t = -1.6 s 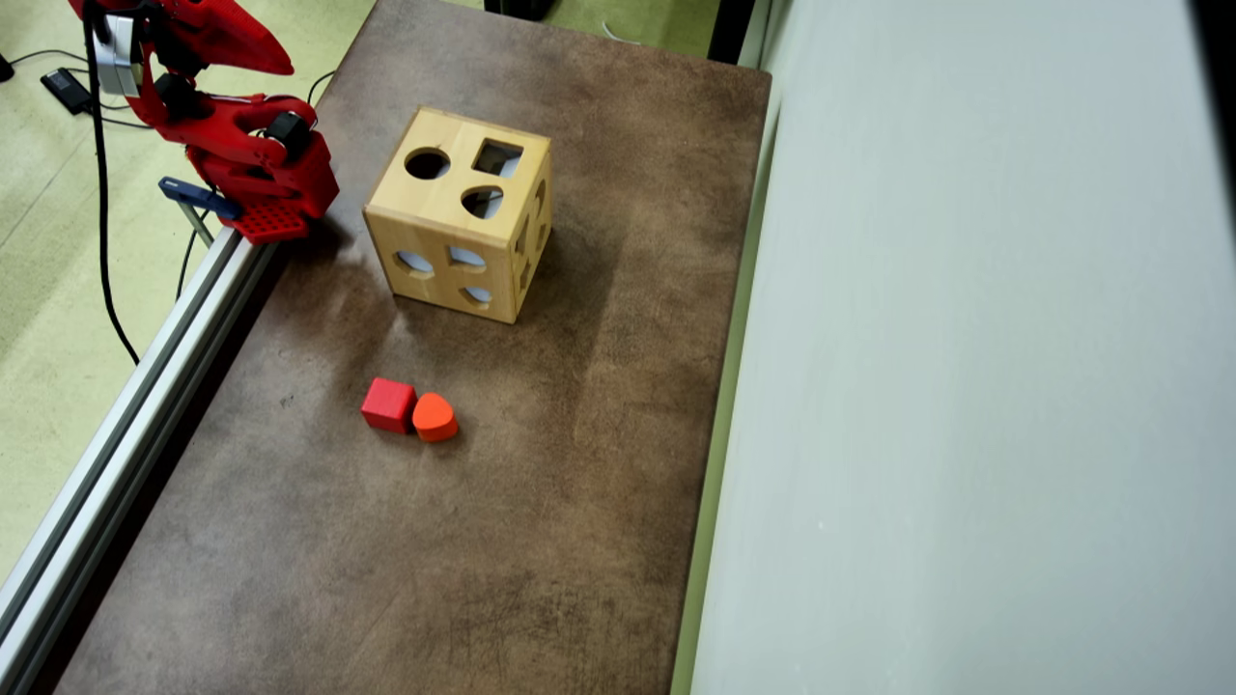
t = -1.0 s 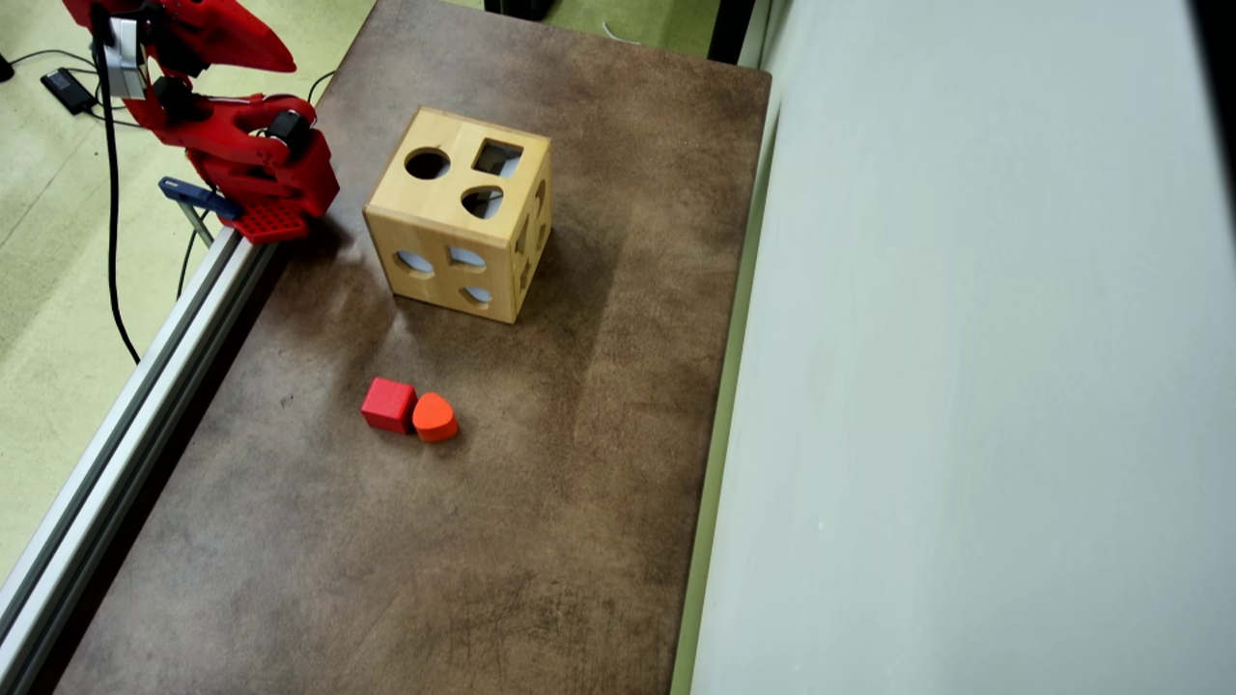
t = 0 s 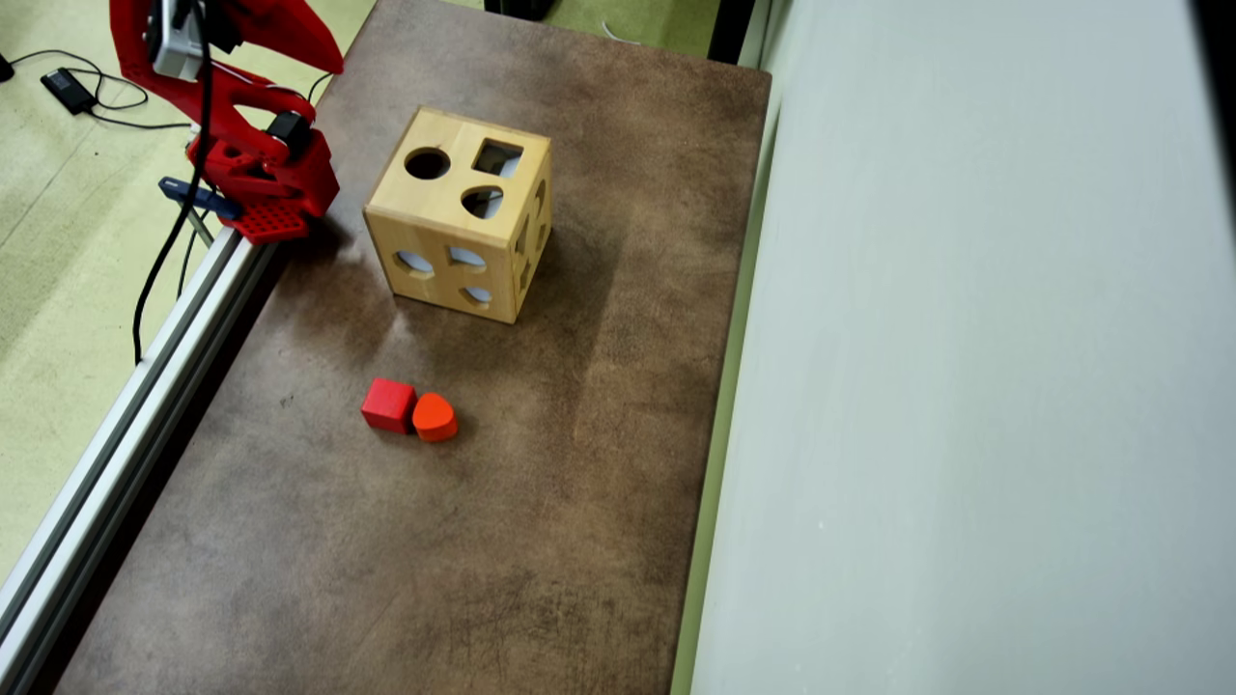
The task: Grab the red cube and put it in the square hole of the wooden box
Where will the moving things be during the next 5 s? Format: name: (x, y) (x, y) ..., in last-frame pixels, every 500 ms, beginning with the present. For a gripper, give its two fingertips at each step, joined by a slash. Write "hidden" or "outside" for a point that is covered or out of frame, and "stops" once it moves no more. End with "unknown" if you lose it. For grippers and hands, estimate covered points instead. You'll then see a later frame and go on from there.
gripper: (351, 82)/(352, 82) (345, 220)/(345, 220) (350, 297)/(350, 297) (347, 312)/(365, 354) (333, 324)/(317, 386) (345, 329)/(325, 389) (369, 360)/(351, 421) (379, 356)/(365, 416) (379, 357)/(366, 416) (385, 370)/(371, 429) (385, 370)/(367, 428)

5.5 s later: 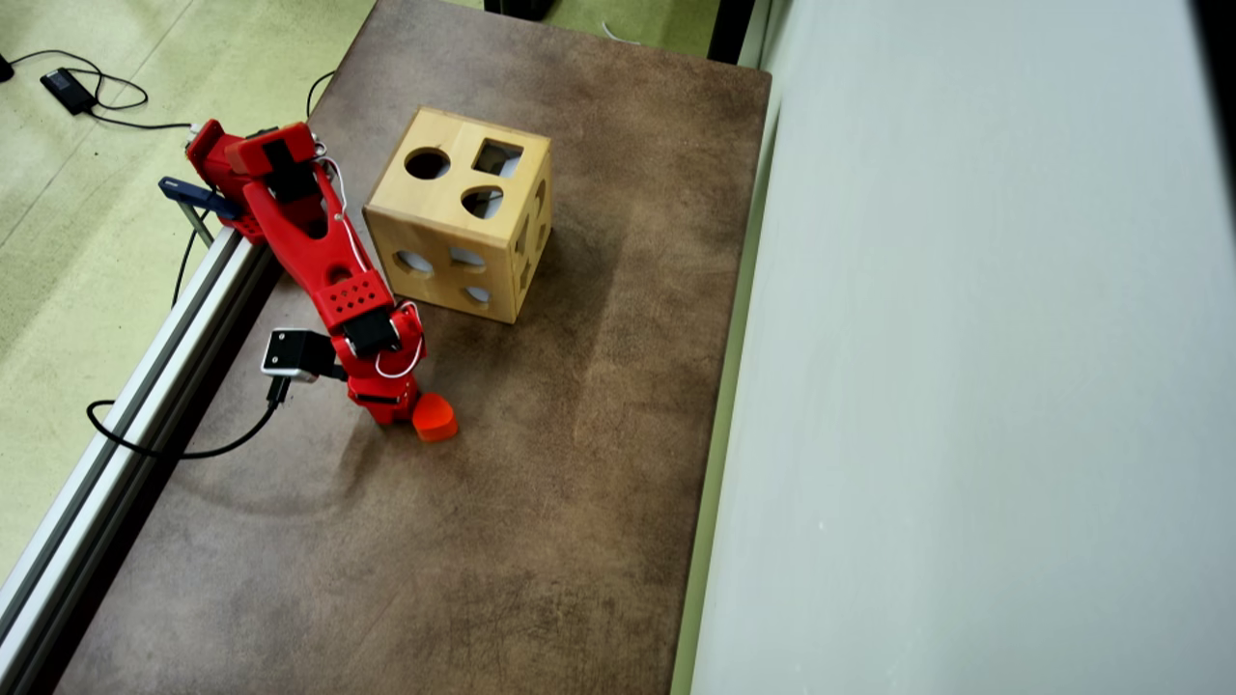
red cube: (392, 404) (392, 404) (395, 332) (458, 212) (504, 122) (500, 131) (494, 152) stops
gripper: (385, 370)/(378, 394) (385, 369)/(378, 393) (371, 322)/(364, 346) (455, 198)/(467, 214) (484, 125)/(510, 122) (482, 128)/(508, 127) (469, 155)/(495, 159) (472, 145)/(496, 152) (463, 148)/(488, 155) (470, 150)/(495, 157) (478, 152)/(502, 158)

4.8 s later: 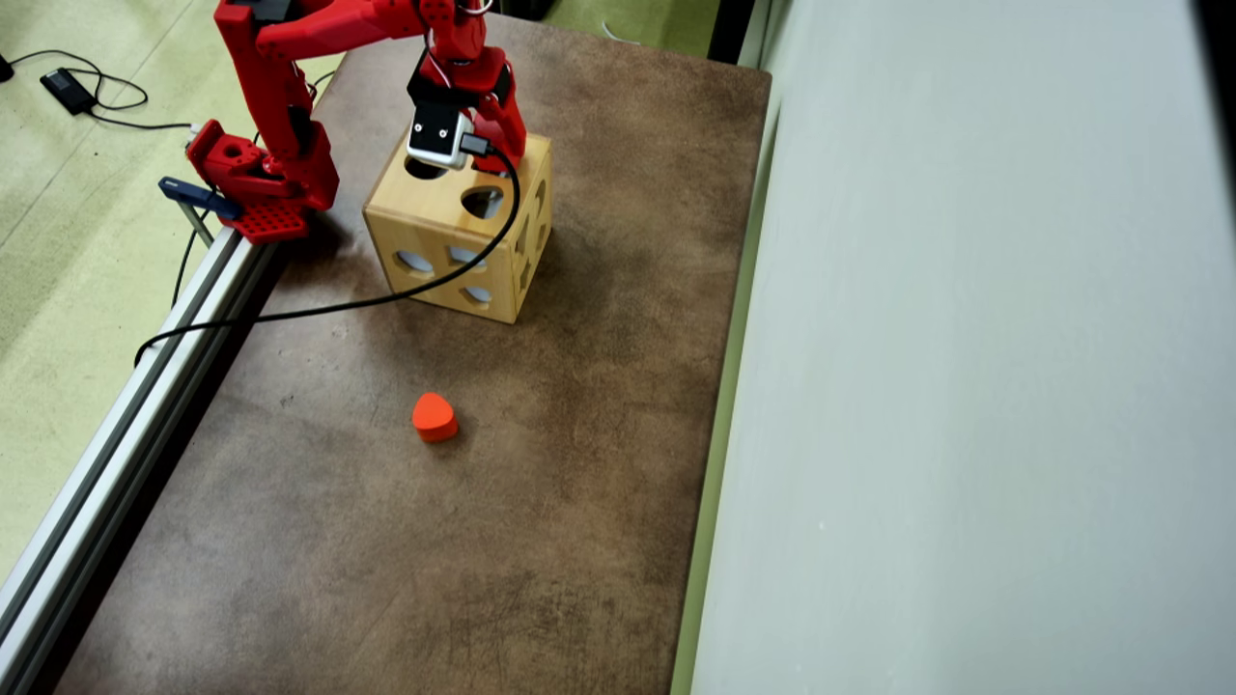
gripper: (480, 151)/(503, 157) (470, 151)/(494, 159) (461, 156)/(485, 166) (462, 156)/(486, 167) (452, 151)/(493, 170) (423, 83)/(458, 83) (314, 8)/outside (260, 15)/outside (282, 56)/(270, 18) (292, 68)/(292, 66) (301, 79)/(301, 78)

